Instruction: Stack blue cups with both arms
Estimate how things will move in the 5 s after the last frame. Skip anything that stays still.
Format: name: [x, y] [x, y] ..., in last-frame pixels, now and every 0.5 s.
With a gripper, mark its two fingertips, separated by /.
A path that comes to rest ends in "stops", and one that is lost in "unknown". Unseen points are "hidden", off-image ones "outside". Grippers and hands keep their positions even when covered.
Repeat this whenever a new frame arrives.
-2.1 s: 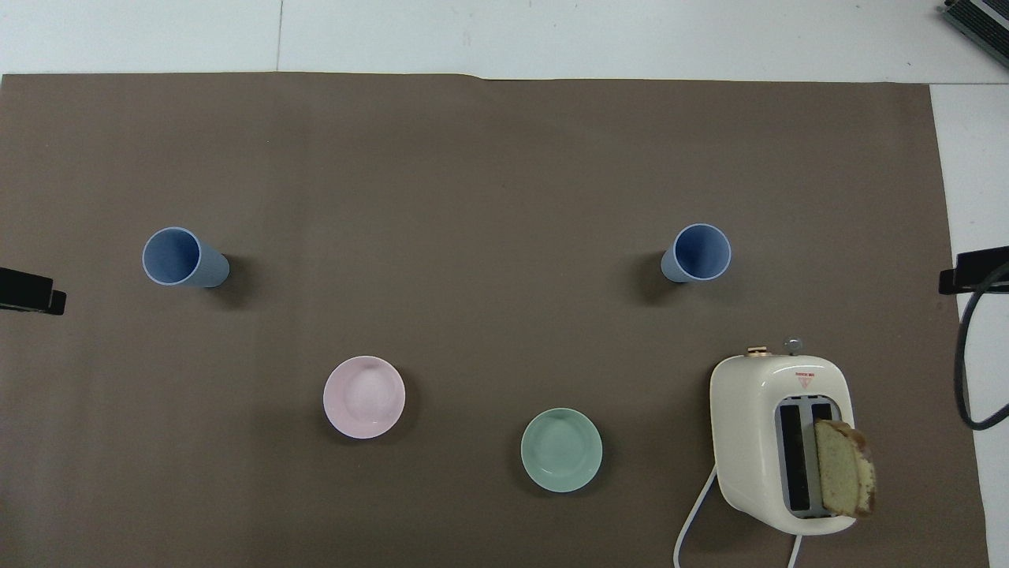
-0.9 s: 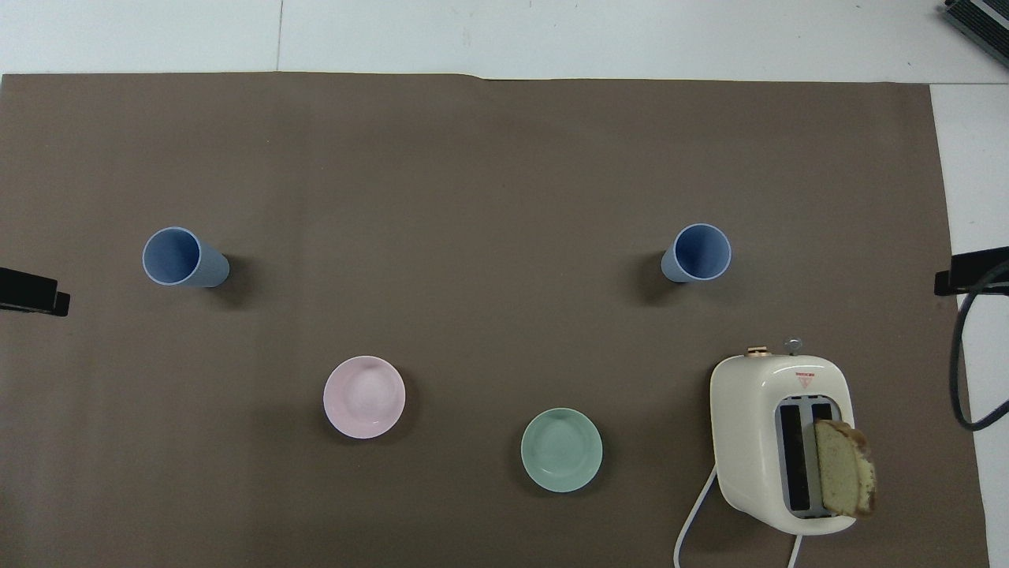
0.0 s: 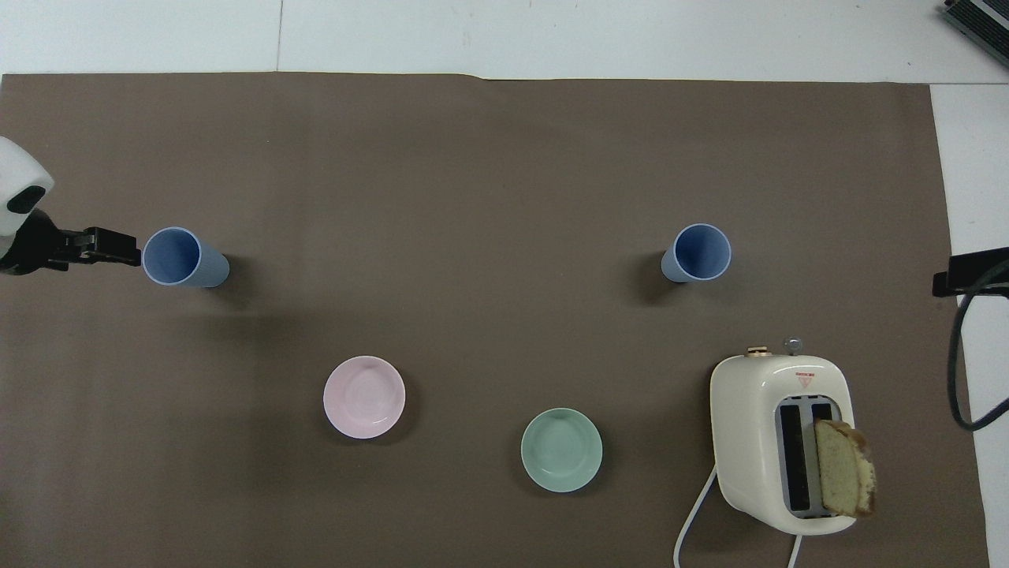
blue cup: [183, 259] [183, 259] [183, 259] [183, 259] [182, 258] [220, 252] [290, 248] [374, 263] [414, 271] [437, 278] [441, 284]
robot's left gripper: [126, 257]/[56, 263] [149, 254]/[84, 259] [161, 248]/[99, 253] [176, 259]/[121, 263] [153, 261]/[150, 261] [157, 257]/[154, 257] [267, 254]/[264, 255] [350, 273]/[347, 274] [385, 276]/[382, 277] [409, 284]/[406, 284] [415, 288]/[413, 289]

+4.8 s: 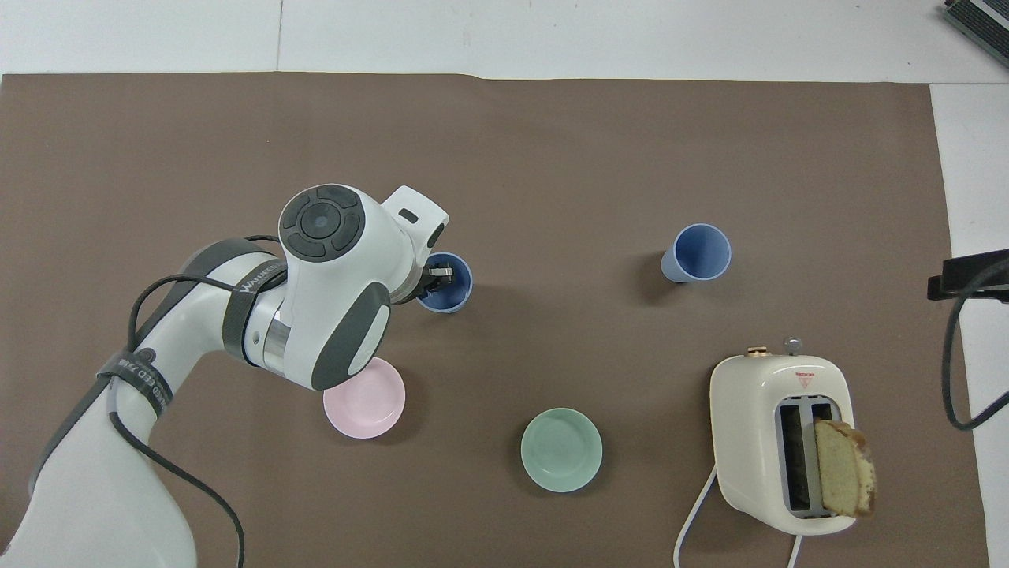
blue cup: [697, 254] [697, 254] [697, 254] [697, 254] [697, 254] [697, 254] [697, 254] [697, 254] [695, 254] [689, 241] [667, 241]
robot's left gripper: [417, 289]/[415, 289] [419, 288]/[410, 289] [437, 284]/[387, 294] [394, 269]/[327, 280] [267, 251]/[188, 261] [121, 249]/[31, 258] [85, 271]/outside [71, 270]/outside stops
robot's right gripper: outside/[936, 289] outside/[936, 289] outside/[935, 287] [961, 260]/[875, 250] [856, 220]/[783, 218] [771, 235]/[711, 245] [757, 248]/[702, 262] [738, 251]/[706, 259] [723, 249]/[707, 252] [713, 239]/[711, 239] [698, 240]/[695, 240]

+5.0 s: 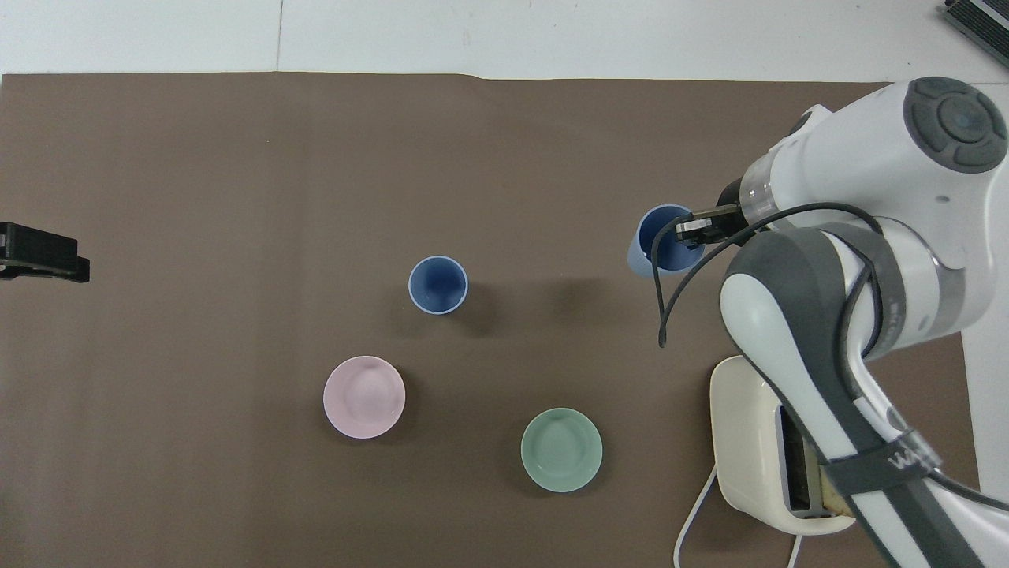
blue cup: [665, 241] [577, 265] [514, 262] [435, 270] [427, 264] [427, 268] [427, 268] [425, 266] [425, 266] [428, 271] [431, 276]
robot's right gripper: [694, 240]/[691, 240] [606, 265]/[603, 265] [550, 264]/[547, 264] [461, 273]/[458, 273] [461, 263]/[458, 263] [460, 266]/[457, 266] [460, 264]/[457, 264] [458, 262]/[455, 262] [457, 265]/[454, 265] [461, 269]/[458, 269] [462, 274]/[459, 274]

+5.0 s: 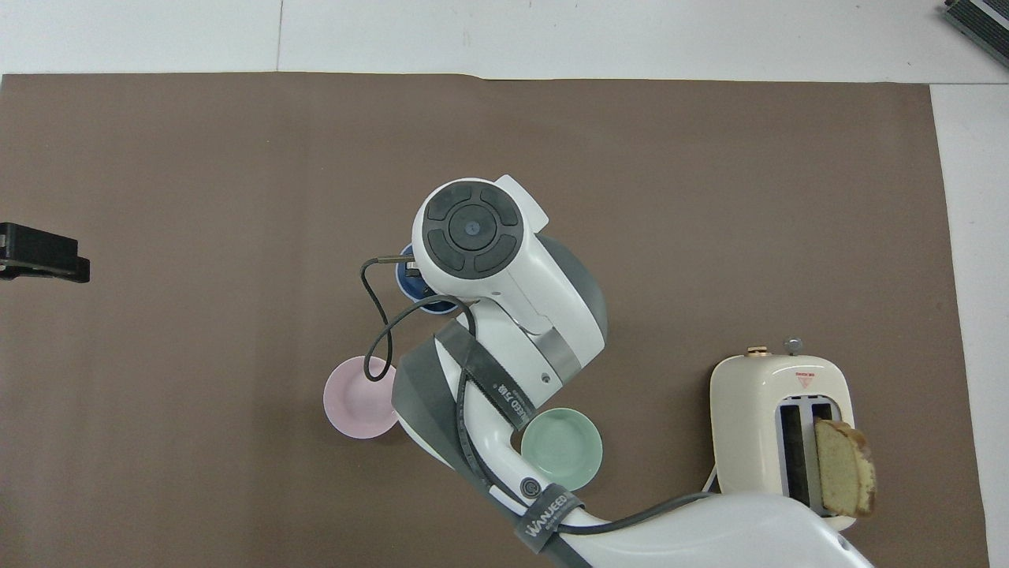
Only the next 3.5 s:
robot's right gripper: [462, 274]/[459, 274] [464, 278]/[461, 278] [481, 278]/[443, 276] [548, 234]/[479, 229] [697, 193]/[620, 182] [796, 211]/[707, 194] [955, 246]/[855, 233] outside/[942, 281]

